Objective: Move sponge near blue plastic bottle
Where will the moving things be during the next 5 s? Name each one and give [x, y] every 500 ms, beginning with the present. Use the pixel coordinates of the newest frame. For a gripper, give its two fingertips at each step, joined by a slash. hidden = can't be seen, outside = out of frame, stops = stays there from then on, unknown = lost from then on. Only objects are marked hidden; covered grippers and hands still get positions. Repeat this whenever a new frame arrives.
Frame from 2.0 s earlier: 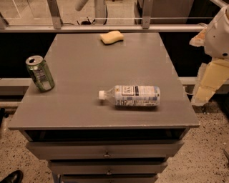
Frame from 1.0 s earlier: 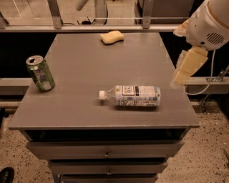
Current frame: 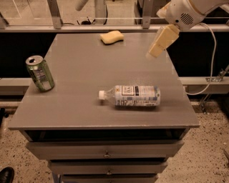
robot gripper with yellow fingers: [149, 56]/[157, 14] [141, 54]/[151, 13] [128, 50]/[142, 12] [113, 45]/[133, 14] [106, 46]/[128, 19] [104, 47]/[126, 23] [105, 46]/[127, 24] [102, 45]/[124, 26] [101, 45]/[123, 27] [100, 44]/[121, 28] [100, 43]/[120, 30]

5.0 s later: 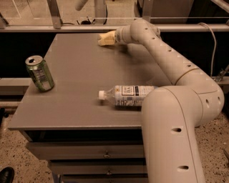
yellow sponge: [112, 38] [111, 36] [111, 35] [112, 37] [113, 38] [117, 40] [126, 40] [131, 54] [136, 63] [138, 65] [140, 68]
robot gripper with yellow fingers: [100, 43]/[120, 30] [102, 40]/[111, 33] [102, 39]/[109, 34] [104, 40]/[110, 35] [106, 42]/[112, 37] [110, 43]/[116, 38] [118, 44]/[124, 38] [125, 58]/[130, 51] [130, 66]/[135, 59] [133, 68]/[138, 61] [136, 70]/[141, 63]

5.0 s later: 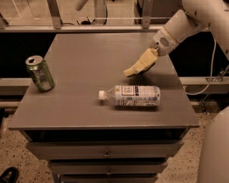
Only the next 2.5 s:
yellow sponge: [140, 68] [140, 71] [142, 77] stops
robot gripper with yellow fingers: [136, 70]/[141, 63] [137, 71]/[144, 59] [139, 73]/[152, 46] [144, 72]/[164, 42] [155, 68]/[180, 42] [161, 64]/[190, 41]

